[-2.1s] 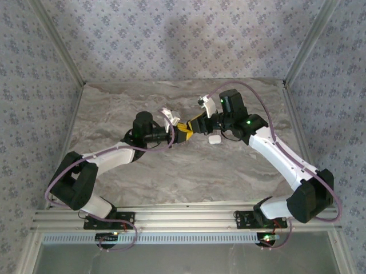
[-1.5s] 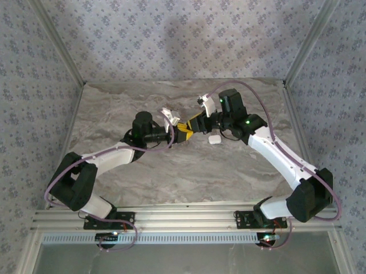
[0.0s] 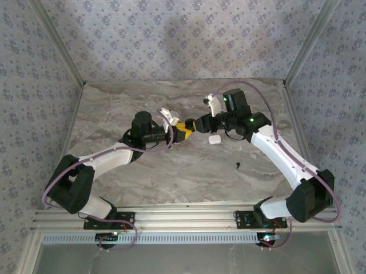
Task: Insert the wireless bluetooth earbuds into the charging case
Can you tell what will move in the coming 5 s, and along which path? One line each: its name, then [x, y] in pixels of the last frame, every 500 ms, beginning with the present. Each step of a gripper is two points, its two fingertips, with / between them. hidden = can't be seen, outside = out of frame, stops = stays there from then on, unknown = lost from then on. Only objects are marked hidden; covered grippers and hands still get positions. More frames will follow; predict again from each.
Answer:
round black charging case: [190, 125] [188, 126] [185, 128] stops
robot's left gripper: [189, 129]/[190, 131] [185, 132]/[186, 134] [183, 132]/[185, 134] stops
robot's right gripper: [194, 124]/[199, 122] [226, 137]/[233, 139] [236, 154]/[244, 157] [236, 157]/[244, 159] [238, 162]/[246, 164] [238, 157]/[248, 159] [238, 164]/[247, 165] [238, 164]/[246, 165] [240, 161]/[247, 162] stops

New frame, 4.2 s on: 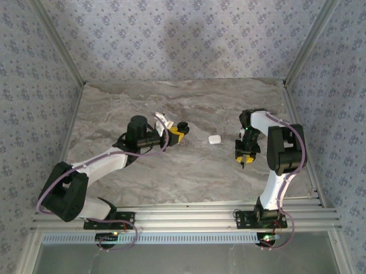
round black charging case: [183, 128] [182, 128] [185, 131] [188, 134] [200, 135] [202, 136] stops
black earbud: [242, 164] [242, 164] [239, 158] [236, 151] hidden hidden hidden hidden hidden hidden hidden
robot's left gripper: [181, 132]/[182, 134] [181, 132]/[182, 134] [181, 132]/[182, 134] [186, 138]/[187, 140] [199, 138]/[199, 140] [200, 140]/[201, 142] [200, 139]/[201, 141] [201, 138]/[201, 140] stops
robot's right gripper: [240, 161]/[246, 162] [240, 163]/[246, 164] [242, 163]/[245, 164] [234, 148]/[238, 148] [214, 129]/[218, 128] [203, 125]/[206, 124] [200, 132]/[203, 130] [201, 133]/[203, 131] [201, 126]/[204, 124] [199, 127]/[202, 125] [200, 132]/[202, 130]

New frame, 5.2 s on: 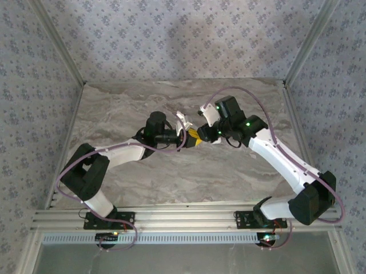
round black charging case: [202, 133] [203, 133] [203, 132] [203, 131] [202, 130] [201, 133] [197, 139] stops
robot's left gripper: [201, 137]/[202, 139] [201, 136]/[201, 138] [201, 135]/[201, 138] [200, 135]/[201, 138] [202, 129]/[203, 130] [200, 136]/[202, 135] [195, 142]/[199, 140] [184, 144]/[193, 141] [149, 119]/[168, 116] [97, 136]/[119, 131] [104, 137]/[124, 135]
robot's right gripper: [199, 133]/[202, 130] [204, 127]/[212, 122] [202, 125]/[209, 123] [202, 128]/[206, 126] [223, 125]/[230, 127] [232, 136]/[239, 139] [233, 137]/[240, 140] [233, 136]/[242, 140] [239, 133]/[257, 139] [244, 125]/[264, 127] [243, 134]/[262, 135]

